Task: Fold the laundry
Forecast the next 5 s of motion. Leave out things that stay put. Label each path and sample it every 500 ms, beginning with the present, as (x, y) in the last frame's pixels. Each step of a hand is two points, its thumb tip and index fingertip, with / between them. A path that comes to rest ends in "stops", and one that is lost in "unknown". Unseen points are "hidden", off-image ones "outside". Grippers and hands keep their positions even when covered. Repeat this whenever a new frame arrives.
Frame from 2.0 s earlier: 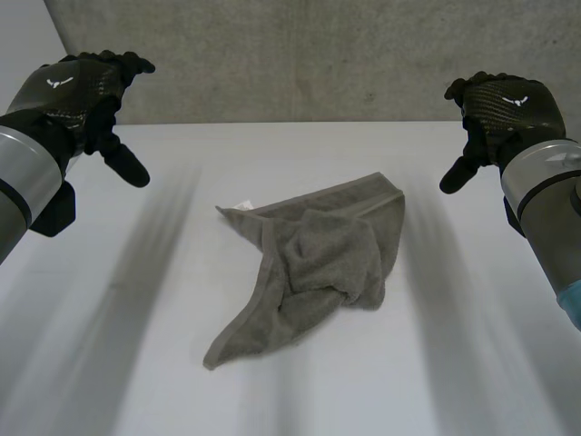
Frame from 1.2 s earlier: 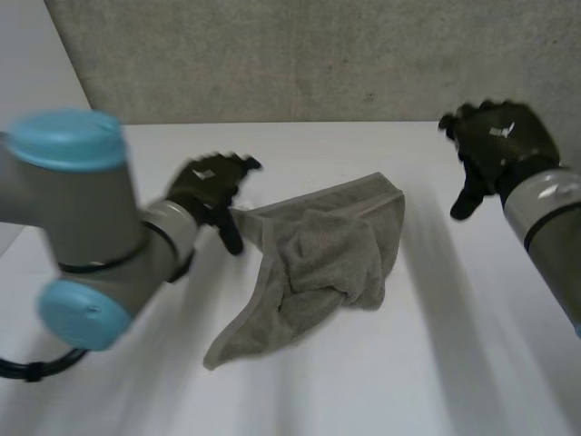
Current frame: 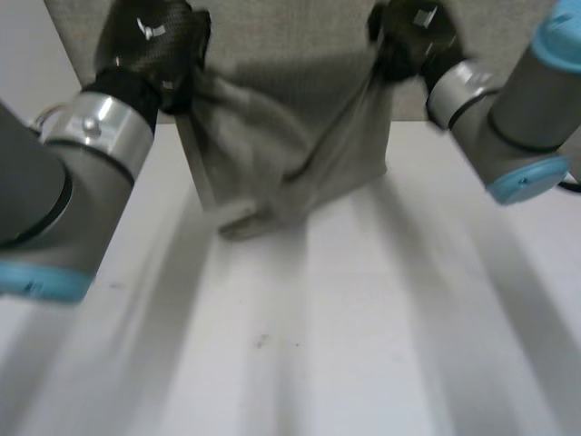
gray towel: (284, 136) (360, 250) (333, 275) (322, 285) (322, 285) (322, 285) (316, 277) (294, 254) (284, 252) (300, 173) (282, 97)
left robot hand: (186, 100)/(202, 64) (184, 225)/(196, 198) (213, 244)/(242, 178) (219, 275)/(247, 215) (214, 296)/(235, 257) (212, 306)/(231, 276) (197, 267)/(212, 246) (158, 231)/(179, 202) (140, 237)/(158, 214) (140, 178)/(153, 156) (105, 130)/(119, 101)
right robot hand: (386, 77)/(374, 50) (340, 300)/(313, 269) (392, 308)/(360, 246) (408, 320)/(372, 246) (405, 328)/(368, 255) (406, 332)/(369, 260) (410, 329)/(376, 260) (440, 298)/(419, 254) (480, 224)/(469, 207) (466, 181)/(450, 160) (471, 123)/(453, 98)

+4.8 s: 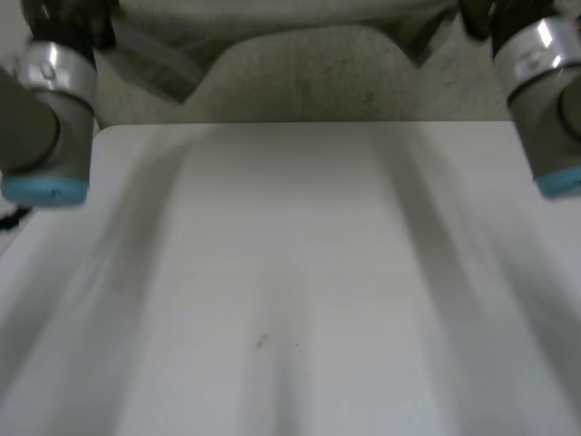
gray towel: (272, 18) (296, 216) (306, 278) (299, 226) (270, 115) (284, 166) (297, 218) (297, 218) (298, 206) (307, 162) (313, 123)
left robot hand: (105, 44)/(114, 15) (104, 259)/(125, 231) (130, 292)/(151, 267) (158, 201)/(170, 177) (127, 130)/(136, 101) (129, 189)/(139, 162) (131, 248)/(143, 223) (132, 248)/(143, 223) (122, 242)/(135, 215) (127, 145)/(138, 118) (134, 81)/(144, 54)
right robot hand: (474, 35)/(461, 7) (466, 255)/(442, 235) (445, 291)/(422, 271) (423, 201)/(406, 177) (432, 135)/(410, 107) (437, 206)/(422, 174) (442, 277)/(435, 242) (430, 273)/(425, 231) (474, 226)/(468, 210) (498, 124)/(488, 101) (508, 58)/(494, 31)

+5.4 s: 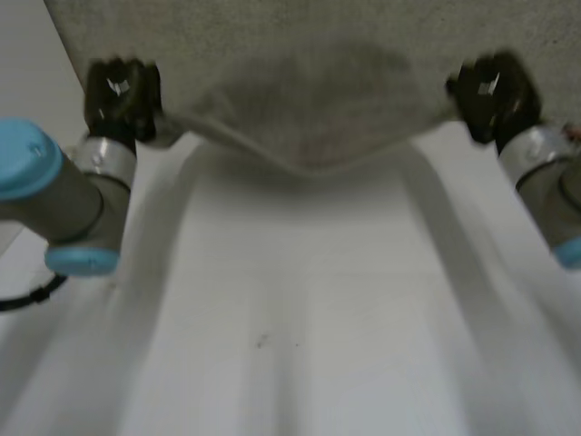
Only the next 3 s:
gray towel: (307, 107) (305, 264) (305, 260) (300, 255) (300, 255) (332, 260) (379, 266)
left robot hand: (149, 135)/(159, 112) (108, 320)/(128, 299) (145, 227)/(157, 206) (160, 221)/(178, 171) (150, 218)/(167, 136) (150, 227)/(159, 141) (147, 226)/(154, 138)
right robot hand: (470, 125)/(453, 98) (498, 306)/(471, 287) (458, 227)/(443, 205) (442, 212)/(424, 170) (471, 232)/(452, 175) (519, 259)/(509, 231) (579, 227)/(576, 204)

